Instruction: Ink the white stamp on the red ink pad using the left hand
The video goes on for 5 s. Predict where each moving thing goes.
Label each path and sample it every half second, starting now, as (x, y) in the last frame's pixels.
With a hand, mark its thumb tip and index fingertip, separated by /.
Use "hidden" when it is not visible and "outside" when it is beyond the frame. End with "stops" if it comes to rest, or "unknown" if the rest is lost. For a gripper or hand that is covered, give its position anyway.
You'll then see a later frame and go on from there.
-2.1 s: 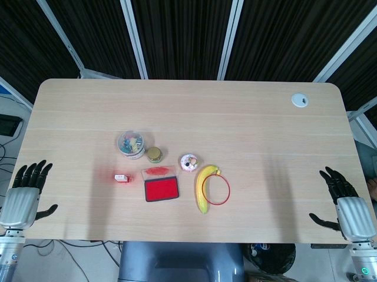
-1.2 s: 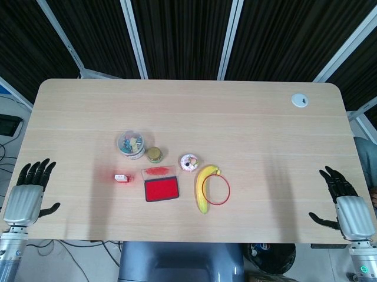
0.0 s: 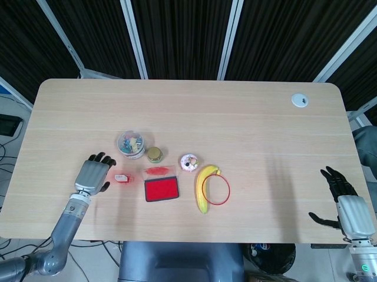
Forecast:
small white stamp with red base: (122, 179) (122, 179) (122, 179) (121, 179) (120, 179) (126, 178) (137, 179) (149, 183) (153, 184) hidden hidden
left robot hand: (109, 183)/(115, 163) (115, 185)/(120, 170) (119, 183)/(124, 173) (121, 183)/(125, 174) (122, 182)/(125, 175) (127, 181)/(130, 174) (137, 183)/(141, 175) (149, 188)/(154, 179) (154, 189)/(159, 181) (157, 190)/(161, 183) (157, 190)/(163, 182)

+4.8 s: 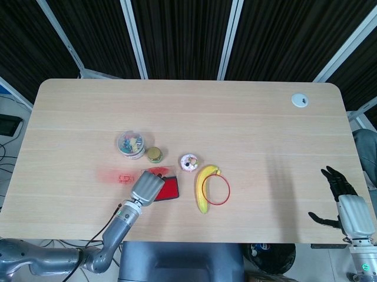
small white stamp with red base: hidden (157, 184) hidden hidden hidden (148, 182) (120, 178) (122, 174) hidden hidden hidden
left robot hand: (157, 192)/(162, 184) (157, 188)/(164, 180) (159, 190)/(165, 183) (158, 193)/(163, 186) (156, 192)/(162, 184) (148, 186)/(154, 178) (120, 184)/(125, 175) (123, 179)/(127, 170) stops

